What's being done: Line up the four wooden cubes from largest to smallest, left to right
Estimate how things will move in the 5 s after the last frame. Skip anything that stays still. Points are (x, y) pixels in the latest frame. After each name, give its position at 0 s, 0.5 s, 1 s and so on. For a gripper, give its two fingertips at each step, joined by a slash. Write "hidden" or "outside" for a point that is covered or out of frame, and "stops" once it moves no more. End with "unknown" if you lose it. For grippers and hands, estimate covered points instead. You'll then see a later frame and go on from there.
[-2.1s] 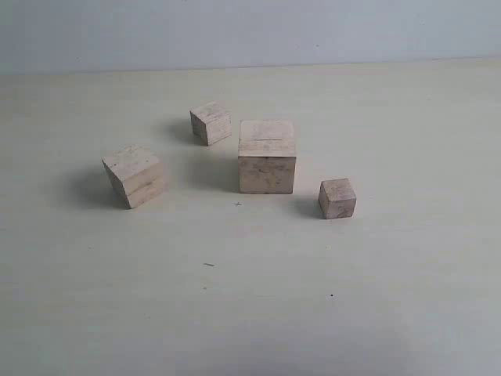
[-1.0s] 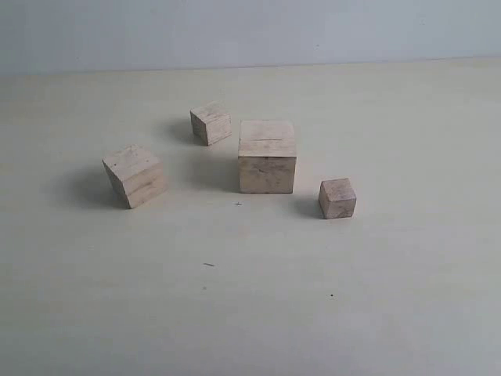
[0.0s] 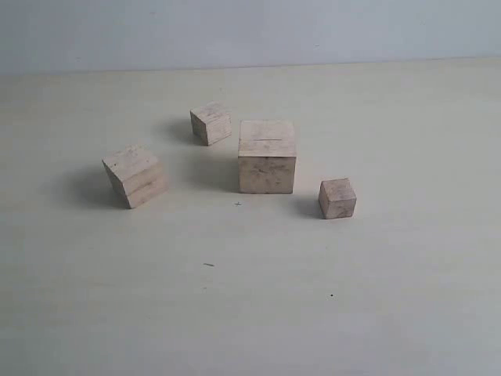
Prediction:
largest wooden cube: (267, 157) (267, 157) (267, 157) (267, 157) (267, 157) (267, 157) (265, 159) (250, 165) (210, 160) (209, 162) (184, 178)
robot's right gripper: outside (429, 37)/(429, 37) (315, 129)/(316, 129) (244, 112)/(310, 109) (214, 112)/(285, 113) (231, 130)/(300, 127) (240, 148)/(295, 146) (224, 155)/(272, 136) (204, 169)/(214, 127) (203, 178)/(201, 133) (178, 202)/(180, 156)

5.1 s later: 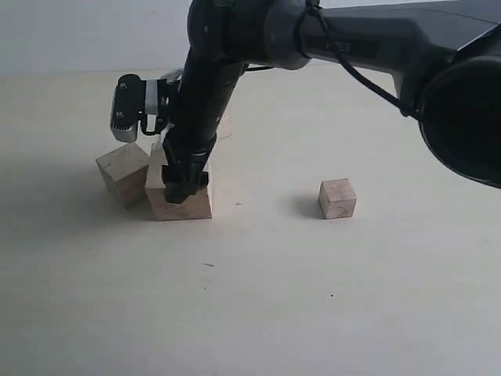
second-largest wooden cube: (128, 174) (125, 174) (125, 174) (125, 174) (125, 174) (125, 174) (125, 174) (126, 174) (121, 157) (200, 70) (255, 106)
robot's right gripper: (173, 201)/(176, 155) (169, 202)/(172, 155) (169, 208)/(173, 156) (166, 193)/(173, 138) (115, 147)/(149, 96) (63, 136)/(119, 101) (87, 157)/(140, 122) (93, 182)/(143, 146) (95, 162)/(133, 134) (196, 49)/(224, 15) (263, 134)/(264, 101)

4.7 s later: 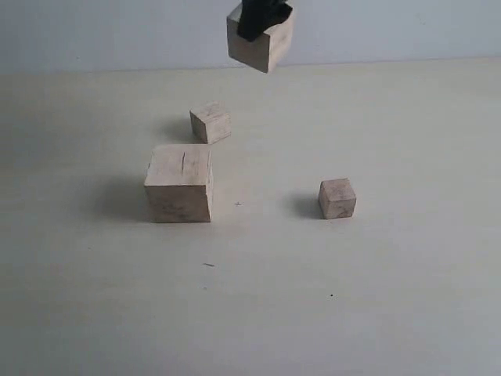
second-largest wooden cube: (261, 37) (252, 152) (241, 179) (236, 189) stops
robot's right gripper: (244, 39)/(262, 6) (255, 175)/(253, 143) (240, 190)/(234, 156) (235, 200)/(227, 167) (230, 199)/(225, 166) (224, 182)/(223, 145) (216, 94)/(237, 67) (186, 102)/(231, 81) (174, 100)/(223, 81) (185, 124)/(232, 104) (201, 132)/(228, 120)

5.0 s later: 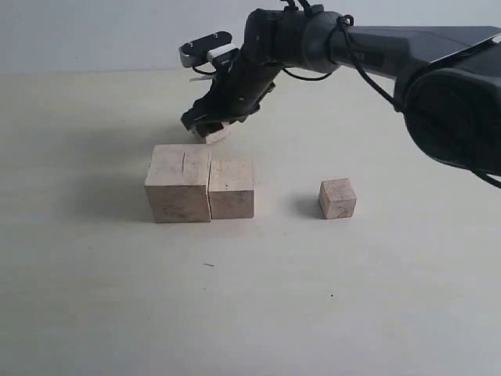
second-smallest wooden cube: (210, 123) (214, 86) (264, 104) (299, 154) (289, 171) (280, 180) (277, 193) (274, 192) (271, 191) stops
robot's right gripper: (201, 132)/(228, 120) (208, 97)/(238, 83) (257, 112)/(284, 96) (311, 169)/(312, 140) (303, 184)/(301, 155) (292, 197)/(290, 169) (291, 210)/(286, 182) (283, 208)/(281, 180) (282, 207)/(282, 170) (296, 177)/(303, 141) (292, 188)/(301, 155)

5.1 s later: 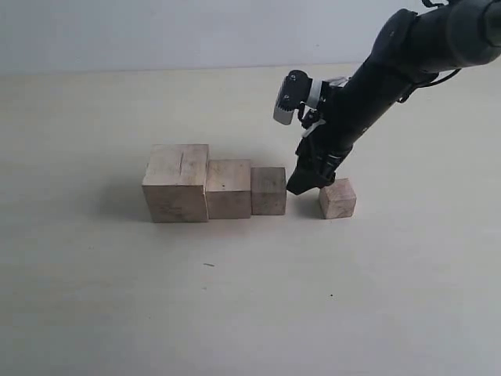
smallest wooden cube: (337, 198) (337, 198) (337, 198) (337, 198) (337, 198) (337, 198) (336, 199) (335, 197) (329, 191) (324, 185) (313, 183)
robot's right gripper: (290, 190)/(300, 158) (289, 187)/(299, 154) (316, 112)/(328, 105) (356, 161)/(357, 161) (305, 172)/(361, 165) (310, 201)/(365, 195) (321, 200)/(353, 198) (331, 209)/(361, 200) (386, 112)/(411, 98) (348, 174)/(342, 150) (322, 191)/(316, 167)

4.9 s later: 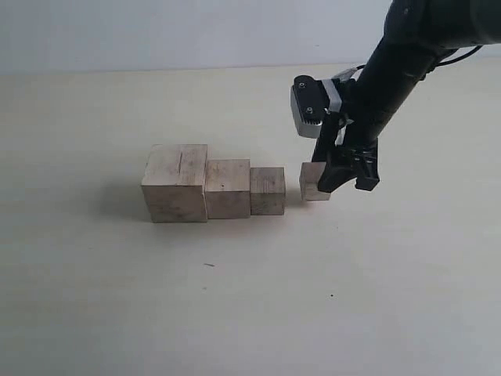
smallest wooden cube: (315, 182) (305, 187) (301, 189) (303, 193) (303, 193) (303, 193) (302, 193) (299, 192) stops
robot's right gripper: (324, 191)/(318, 167) (312, 197)/(308, 173) (308, 199)/(304, 175) (308, 200)/(303, 175) (304, 193)/(302, 165) (339, 188)/(346, 160) (323, 200)/(331, 174) (316, 197)/(325, 173) (319, 199)/(329, 175) (348, 177)/(367, 155) (403, 40)/(403, 40)

